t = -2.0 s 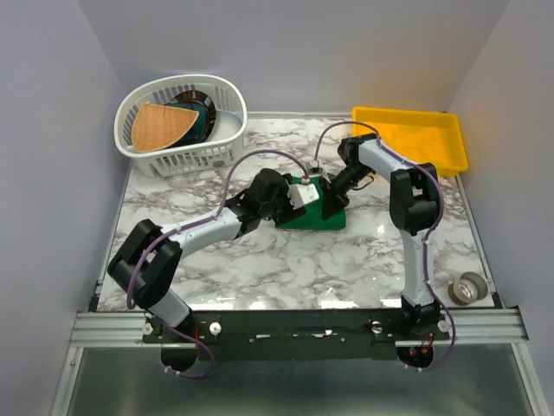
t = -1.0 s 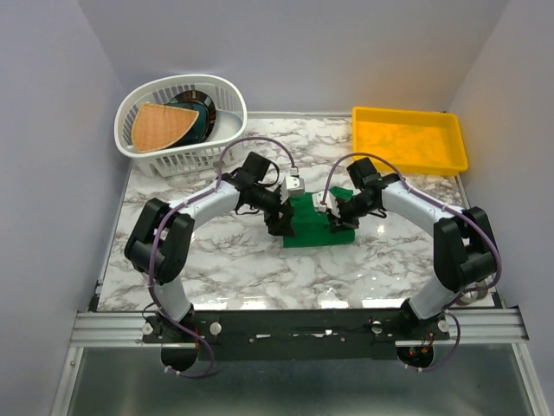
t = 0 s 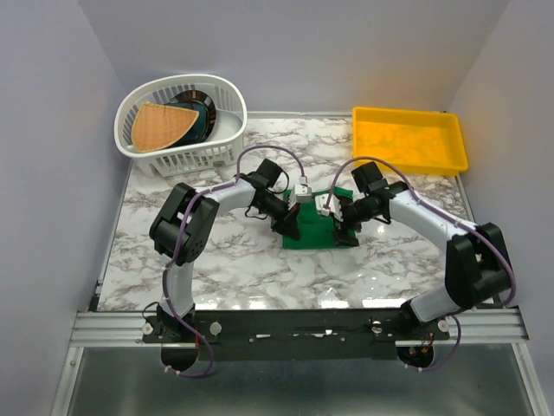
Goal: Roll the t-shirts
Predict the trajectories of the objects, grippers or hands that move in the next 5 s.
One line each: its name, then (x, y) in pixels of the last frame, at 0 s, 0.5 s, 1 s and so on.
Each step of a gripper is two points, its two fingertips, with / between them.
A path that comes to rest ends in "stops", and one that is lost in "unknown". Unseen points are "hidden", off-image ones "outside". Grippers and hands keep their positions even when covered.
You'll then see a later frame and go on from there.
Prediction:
robot's left gripper: (300, 238)/(300, 238) (299, 243)/(299, 243) (297, 244)/(297, 245) (292, 238)/(292, 238) (292, 238)/(292, 238) (275, 224)/(278, 231) (284, 224)/(287, 253) (290, 234)/(289, 258) (298, 235)/(297, 244) (301, 240)/(300, 244) (305, 236)/(305, 240)
robot's right gripper: (333, 244)/(329, 218) (335, 254)/(331, 228) (334, 246)/(333, 239) (331, 249)/(331, 248) (332, 246)/(332, 246) (330, 242)/(330, 242) (330, 240)/(330, 240) (330, 239)/(330, 239) (329, 238)/(330, 239) (336, 219)/(340, 211) (354, 251)/(362, 221)

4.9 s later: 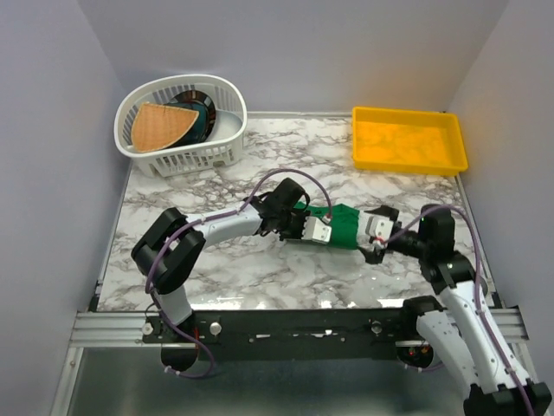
green t-shirt: (324, 226) (322, 231) (319, 231) (318, 231) (317, 233) (316, 236) (318, 230) (320, 225) (323, 219) (325, 213) (326, 212)
robot's left gripper: (305, 234)/(304, 238) (307, 242)/(306, 245) (302, 242)/(302, 245) (302, 239)/(301, 242) (301, 241)/(301, 244) (300, 241)/(299, 243) (304, 221)/(303, 222) (301, 217)/(302, 220) (284, 190)/(287, 201) (304, 193)/(304, 193) (319, 194)/(319, 194)
robot's right gripper: (355, 243)/(364, 212) (346, 257)/(349, 227) (339, 255)/(339, 227) (336, 254)/(336, 230) (335, 260)/(334, 235) (335, 251)/(335, 249) (336, 241)/(336, 239) (338, 231)/(338, 230) (341, 222)/(341, 222) (342, 215)/(343, 214) (343, 214)/(343, 213)

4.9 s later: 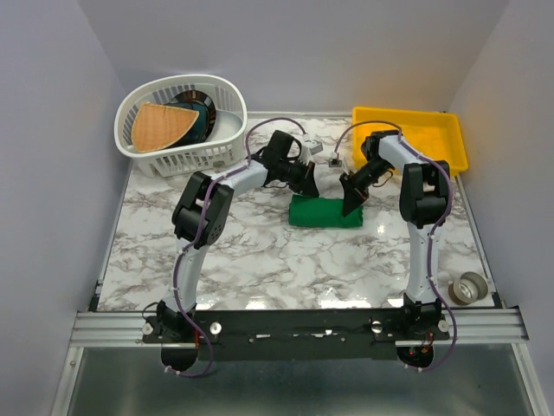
robot's left gripper: (319, 194)/(319, 194) (322, 203)/(322, 203) (323, 205)/(323, 205) (322, 207)/(322, 207) (324, 213)/(324, 213) (323, 214)/(323, 214) (321, 204)/(322, 204) (320, 203)/(320, 203) (319, 207)/(319, 207) stops
robot's right gripper: (343, 214)/(343, 213) (343, 213)/(344, 212) (341, 208)/(345, 200) (335, 209)/(346, 217) (334, 217)/(348, 233) (335, 195)/(349, 206) (335, 193)/(349, 200) (334, 193)/(349, 200) (331, 203)/(345, 216) (320, 199)/(331, 214) (317, 206)/(324, 216)

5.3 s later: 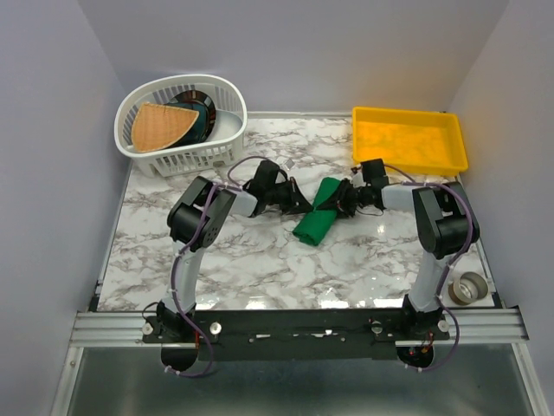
green t-shirt: (319, 211) (344, 159) (359, 142) (372, 131) (378, 129) (376, 139) (375, 148) (373, 158) (369, 160) stops
yellow tray: (409, 140) (409, 140) (409, 140) (409, 140) (408, 142) (407, 147) (406, 153) (404, 158) stops
robot's left gripper: (314, 209)/(314, 209) (288, 182)/(288, 182) (273, 193)/(273, 193) (265, 213)/(265, 213) (258, 229)/(258, 229) (261, 229)/(261, 229) (259, 229)/(259, 229) (261, 226)/(261, 226) stops
robot's right gripper: (319, 211)/(321, 213) (334, 163)/(337, 163) (383, 117)/(386, 117) (375, 126)/(377, 126) (370, 127)/(371, 128) (371, 148)/(373, 150) (378, 148)/(380, 149) (366, 163)/(368, 163) (356, 167)/(364, 164) (364, 152)/(379, 146) (364, 139)/(379, 138)

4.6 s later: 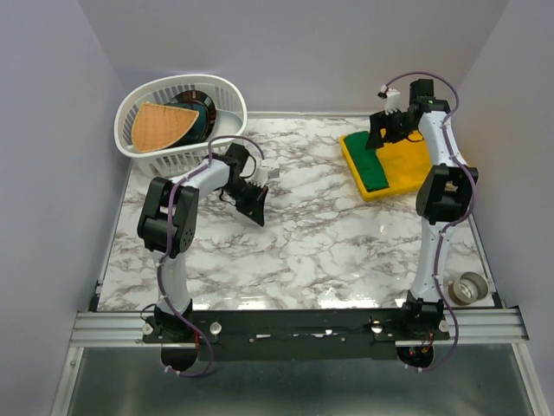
green t-shirt: (367, 161) (367, 161) (367, 161) (371, 164) (375, 164) (373, 163) (370, 165) (371, 171) (372, 177) stops
robot's right gripper: (366, 147)/(382, 142) (361, 140)/(377, 141) (355, 149)/(370, 154) (356, 150)/(361, 154) (371, 148)/(371, 151) (372, 138)/(371, 141) (361, 148)/(360, 152) (360, 151)/(361, 153) (363, 164)/(365, 166) (364, 153)/(377, 154) (389, 179)/(392, 176)

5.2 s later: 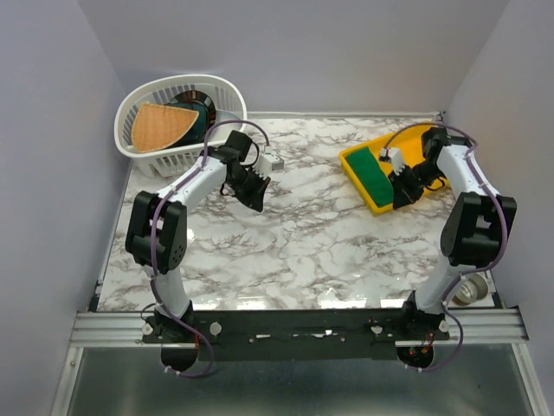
green t-shirt: (371, 177) (369, 171) (354, 132) stops
yellow tray: (404, 166) (402, 161) (392, 137) stops
robot's left gripper: (262, 210)/(262, 210) (251, 214)/(251, 214) (248, 215)/(248, 215) (237, 203)/(254, 220) (233, 190)/(254, 206) (231, 186)/(253, 202) (228, 195)/(250, 210) (234, 177)/(256, 192) (235, 172)/(258, 186) (239, 173)/(262, 187) (244, 100)/(273, 113)
robot's right gripper: (394, 207)/(394, 207) (395, 203)/(395, 203) (386, 168)/(386, 168) (373, 183)/(394, 170) (365, 190)/(387, 178) (354, 205)/(374, 190) (349, 196)/(368, 184) (347, 187)/(367, 176) (348, 176)/(369, 165) (348, 176)/(370, 167) (357, 123)/(383, 110)

